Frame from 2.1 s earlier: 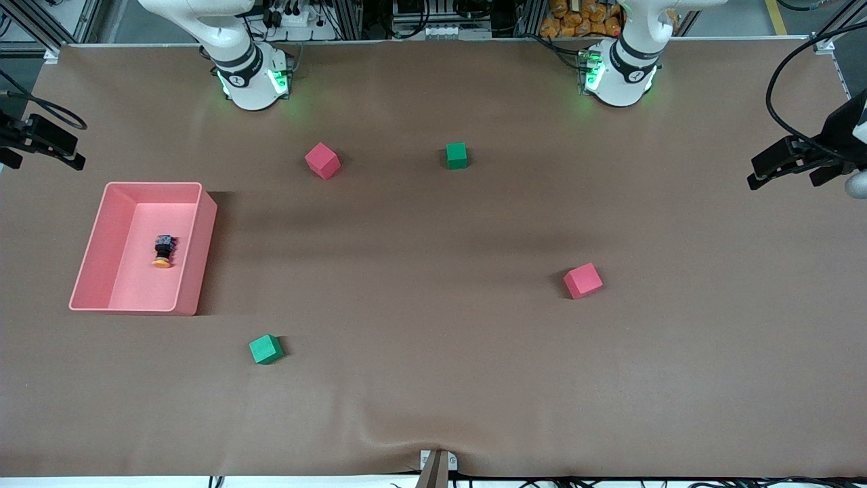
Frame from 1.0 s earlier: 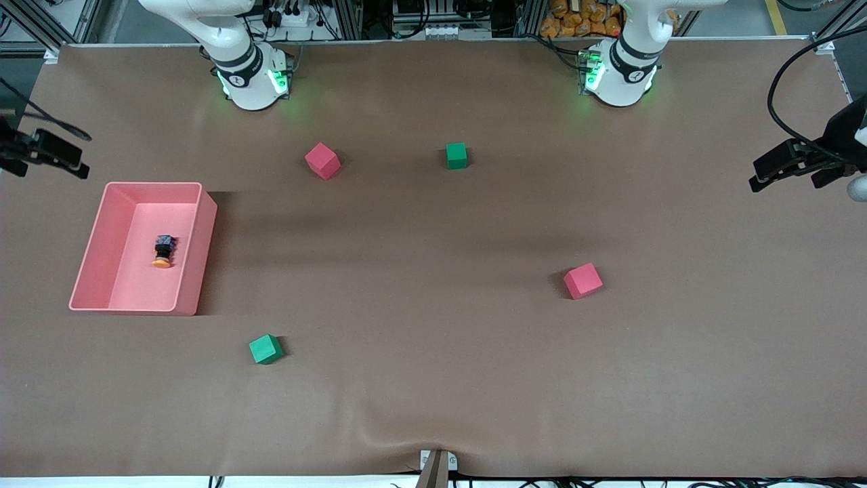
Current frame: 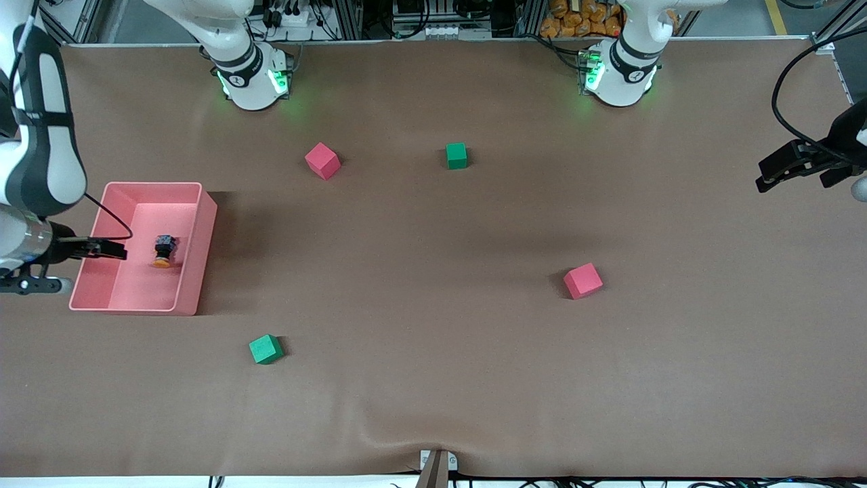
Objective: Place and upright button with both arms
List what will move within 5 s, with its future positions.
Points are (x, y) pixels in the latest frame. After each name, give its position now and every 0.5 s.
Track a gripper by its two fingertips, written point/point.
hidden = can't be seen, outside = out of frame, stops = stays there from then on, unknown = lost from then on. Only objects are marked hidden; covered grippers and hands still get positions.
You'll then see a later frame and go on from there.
black push button with orange cap: (164, 251) (164, 251) (164, 251) (164, 251) (164, 251) (164, 252) (157, 255) (125, 260) (136, 259) (225, 262) (297, 266)
robot's right gripper: (81, 254)/(122, 255) (107, 255)/(144, 253) (131, 251)/(165, 249) (139, 251)/(173, 248) (149, 251)/(181, 248) (165, 250)/(179, 247) (153, 256)/(168, 253) (118, 264)/(136, 259) (128, 264)/(147, 257) (218, 264)/(235, 257) (327, 258)/(343, 254)

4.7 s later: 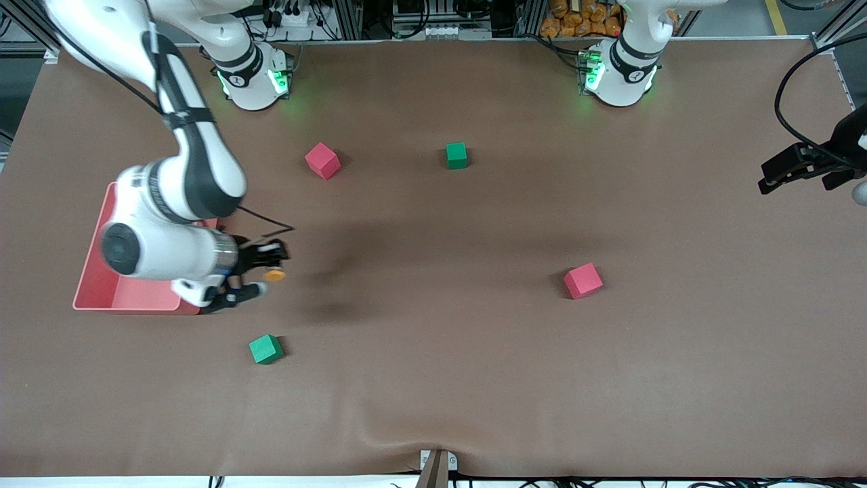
black push button with orange cap: (275, 263) (316, 268) (357, 274) (397, 279) stops
robot's left gripper: (764, 190)/(824, 185) (764, 190)/(823, 185) (763, 190)/(823, 185) (761, 192)/(820, 187) (761, 193)/(819, 188) (745, 196)/(802, 193) (704, 208)/(756, 209) (599, 230)/(648, 230) (518, 248)/(563, 247) (449, 263)/(490, 260) (413, 269)/(452, 264)
robot's right gripper: (269, 260)/(285, 255) (360, 261)/(376, 258) (396, 270)/(412, 268) (391, 277)/(406, 276) (386, 280)/(413, 278) (380, 282)/(414, 279) (311, 272)/(354, 269) (225, 244)/(273, 243) (113, 219)/(163, 218) (58, 178)/(110, 178) (58, 164)/(110, 163)

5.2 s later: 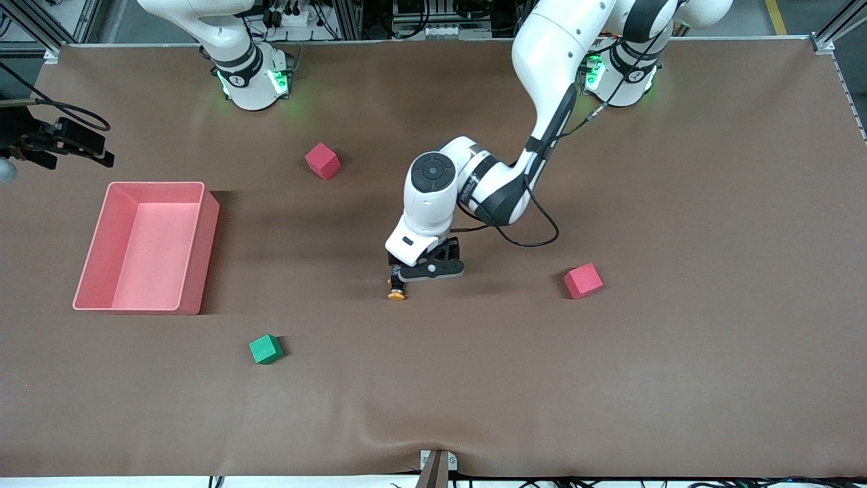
black push button with orange cap: (398, 282) (398, 282) (398, 282) (398, 282) (398, 282) (398, 282) (398, 282) (398, 282) (397, 286) (405, 301) (407, 303)
robot's left gripper: (403, 269)/(441, 265) (381, 270)/(418, 267) (375, 267)/(411, 266) (381, 271)/(417, 270) (385, 273)/(417, 272) (387, 274)/(416, 274) (384, 274)/(414, 274) (390, 275)/(407, 276) (389, 277)/(405, 278) (399, 296)/(416, 295) (400, 300)/(416, 297)
robot's right gripper: (58, 164)/(110, 162) (12, 160)/(67, 156) outside/(54, 166) (0, 172)/(56, 171) (2, 168)/(56, 166) (13, 159)/(67, 156) (40, 153)/(94, 150) (41, 149)/(95, 146) (63, 158)/(118, 152) stops

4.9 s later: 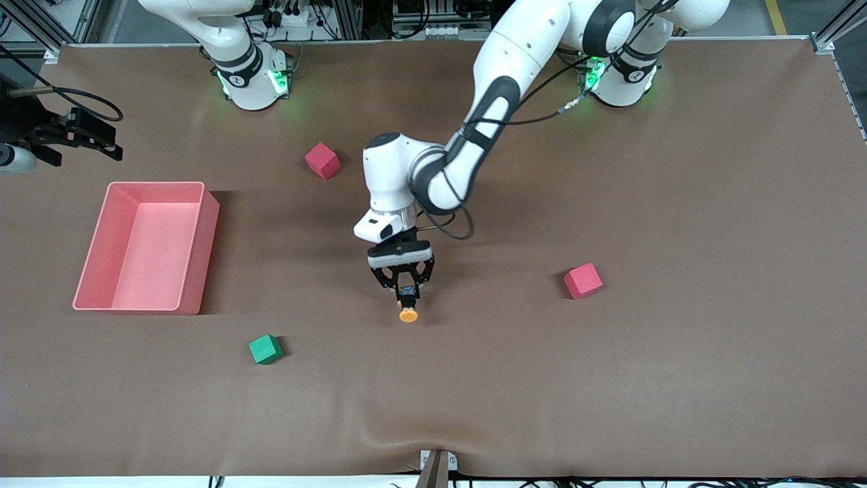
black push button with orange cap: (408, 305) (405, 297) (417, 298) (427, 290) (435, 286) stops
robot's left gripper: (399, 300)/(416, 297) (397, 294)/(414, 291) (410, 297)/(427, 293) (418, 290)/(434, 284) (426, 288)/(442, 284) (431, 289)/(446, 285) stops

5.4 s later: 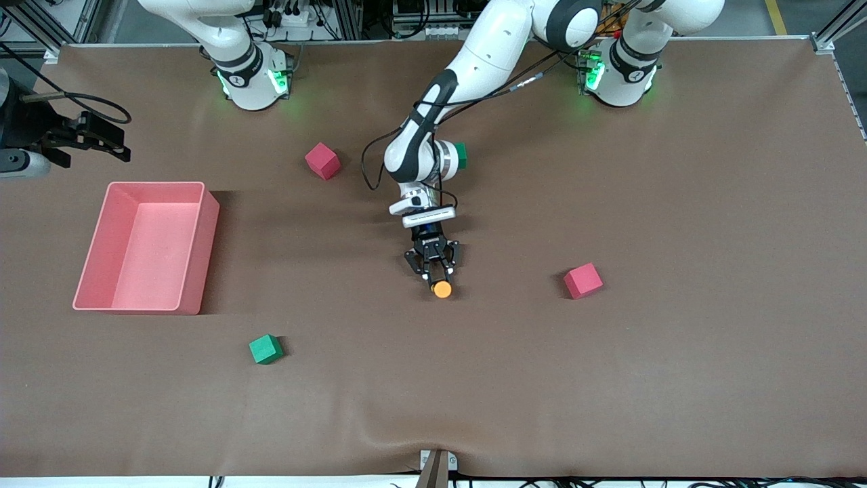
robot's left gripper: (433, 289)/(449, 286) (425, 285)/(448, 280) (401, 275)/(436, 267) (392, 257)/(428, 245) (405, 256)/(442, 239) (461, 287)/(503, 266) (550, 309)/(595, 286) (670, 309)/(719, 292) (736, 248)/(793, 241) (741, 192)/(799, 186) (771, 182)/(830, 178)
robot's right gripper: (72, 162)/(127, 156) (74, 162)/(129, 156) (74, 162)/(129, 156) (74, 162)/(129, 156) (74, 163)/(129, 157) (74, 163)/(129, 157) (74, 163)/(129, 157) (73, 163)/(128, 157) (55, 162)/(110, 158) (48, 162)/(104, 158) (41, 161)/(98, 158)

